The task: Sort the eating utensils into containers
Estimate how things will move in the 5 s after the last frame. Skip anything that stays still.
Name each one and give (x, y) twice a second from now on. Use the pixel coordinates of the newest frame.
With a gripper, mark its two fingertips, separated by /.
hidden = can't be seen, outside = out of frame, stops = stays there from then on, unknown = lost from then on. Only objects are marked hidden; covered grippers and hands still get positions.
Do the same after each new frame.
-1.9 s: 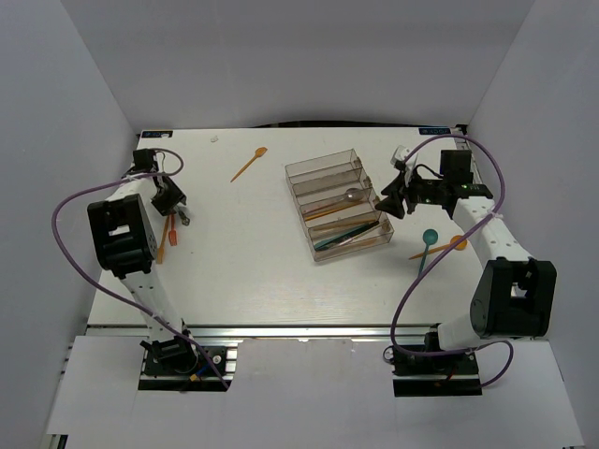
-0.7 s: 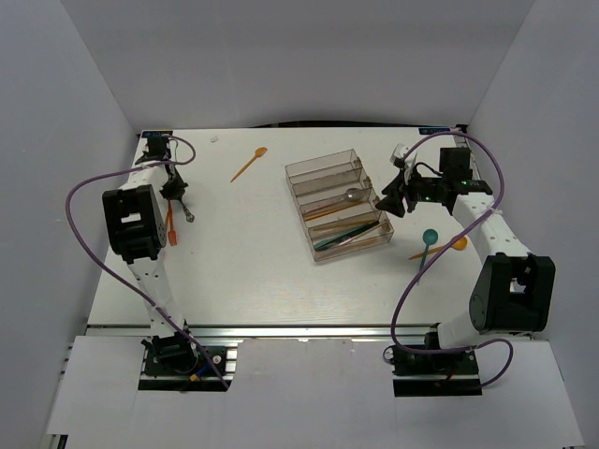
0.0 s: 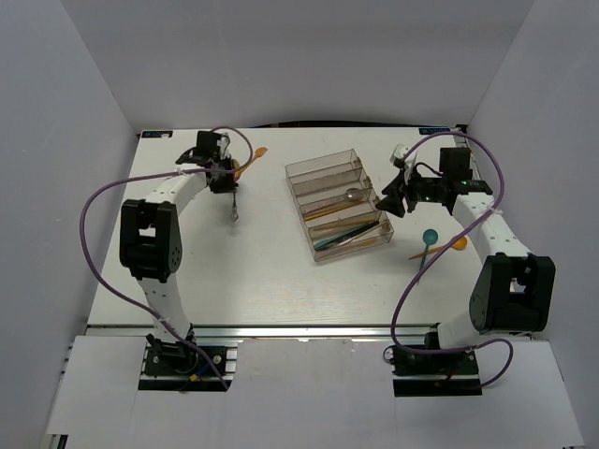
iridescent metal spoon: (235, 189) (294, 171) (326, 173) (331, 190) (331, 195) stops
robot's left gripper: (234, 190)/(234, 190) (304, 171)/(304, 171) (326, 173)/(326, 173) (324, 172)/(331, 179) (270, 163)/(285, 169) (221, 221)/(242, 221) stops
robot's right gripper: (376, 205)/(382, 192) (378, 206)/(384, 193) (379, 206)/(385, 192) (379, 213)/(385, 198) (394, 244)/(393, 223) (420, 276)/(414, 262) (430, 275)/(424, 264) (428, 268)/(422, 257) (424, 273)/(418, 263) (420, 268)/(417, 263) (416, 263)/(416, 263)

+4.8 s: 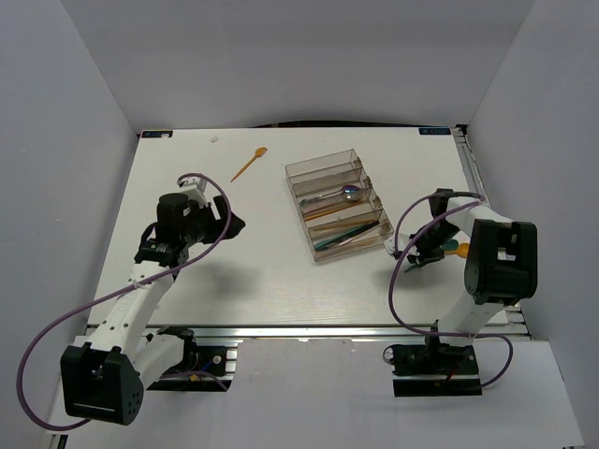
teal plastic spoon: (432, 255) (428, 248) hidden hidden hidden hidden (330, 190) stops
robot's left gripper: (223, 226)/(243, 222) (225, 223)/(245, 219) (224, 217)/(244, 214) (223, 213)/(243, 210) (218, 219)/(239, 216) (219, 221)/(239, 217) (218, 221)/(239, 218) (220, 219)/(241, 215) (227, 222)/(247, 219) stops
robot's right gripper: (418, 266)/(417, 263) (409, 254)/(409, 253) (413, 203)/(413, 203) (326, 179)/(326, 178) (316, 176)/(316, 175) (317, 183)/(316, 181) (321, 191)/(320, 182) (424, 200)/(430, 181) (441, 274)/(448, 251) (447, 270)/(450, 253) (450, 261)/(450, 261)

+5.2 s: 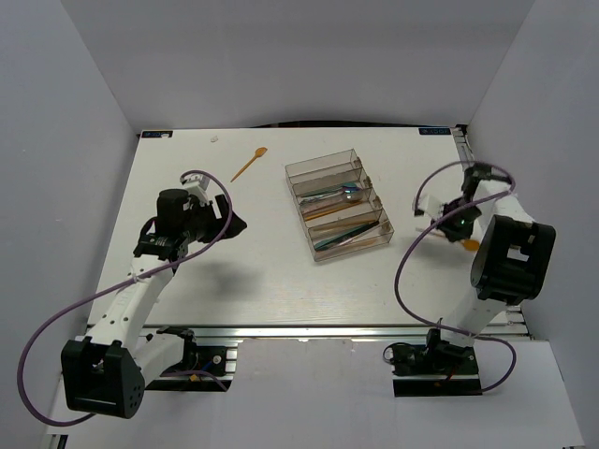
orange round spoon: (450, 239) (353, 166) (328, 187) (327, 195) stops
orange spork: (249, 164) (249, 164) (249, 164) (249, 164) (249, 164) (249, 164) (250, 167) (249, 164) (285, 158) (323, 157) (318, 171)
robot's left gripper: (225, 227)/(245, 223) (222, 226)/(243, 222) (219, 229)/(239, 226) (223, 214)/(245, 211) (235, 176)/(252, 176) (240, 157)/(256, 161) (254, 160)/(255, 160) (250, 165)/(250, 165) (291, 131)/(292, 131) (329, 151)/(329, 151) (323, 165)/(326, 168)
robot's right gripper: (451, 240)/(451, 239) (353, 166)/(353, 165) (330, 188)/(330, 187) (336, 191)/(336, 171) (356, 172)/(361, 156) (356, 194)/(359, 182) (358, 189)/(361, 179) (363, 187)/(366, 177) (363, 186)/(366, 177) (371, 185)/(374, 175) (371, 185)/(375, 176)

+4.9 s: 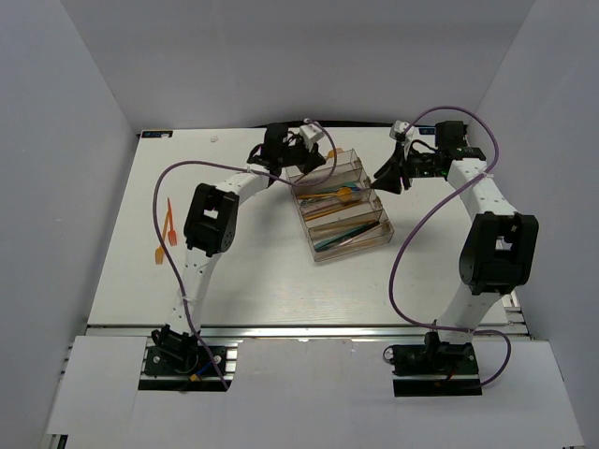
orange spork: (318, 166) (319, 185) stops
red-orange fork: (171, 223) (171, 223) (171, 223) (171, 223) (172, 222) (185, 218) (245, 196) (277, 183) (310, 170) (317, 176) (318, 180)
robot's left gripper: (326, 160)/(326, 161) (318, 144)/(326, 151) (187, 193)/(201, 188) (171, 237)/(185, 230) (168, 227)/(181, 222) (179, 225)/(179, 225) (258, 195)/(258, 195) (319, 160)/(319, 160) (314, 160)/(317, 163) (304, 164)/(310, 169) (173, 225)/(191, 221)

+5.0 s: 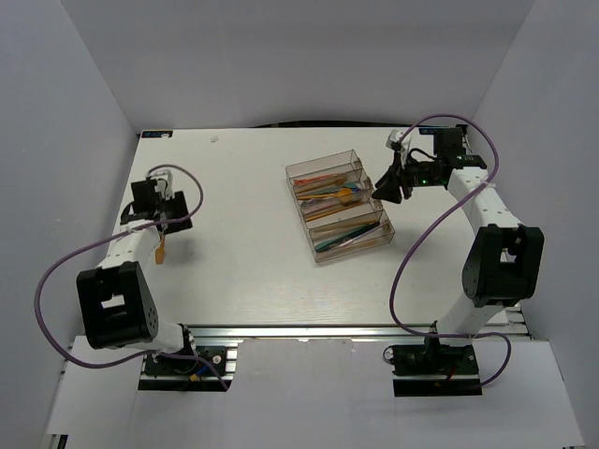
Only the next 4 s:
orange fork: (163, 239) (164, 239) (164, 239) (205, 214) (291, 163) (318, 160) (318, 173) stops
robot's left gripper: (173, 225)/(191, 221) (155, 251)/(173, 246) (161, 239)/(169, 237) (190, 228)/(190, 228) (302, 153)/(302, 153) (323, 160)/(323, 160) (313, 163)/(325, 173) (265, 152)/(290, 161) (226, 195)/(253, 199)
robot's right gripper: (371, 195)/(375, 186) (370, 196)/(374, 186) (369, 197)/(373, 188) (369, 197)/(373, 188) (370, 194)/(374, 184) (370, 196)/(374, 186) (371, 197)/(375, 186) (376, 192)/(389, 173) (381, 185)/(400, 167)

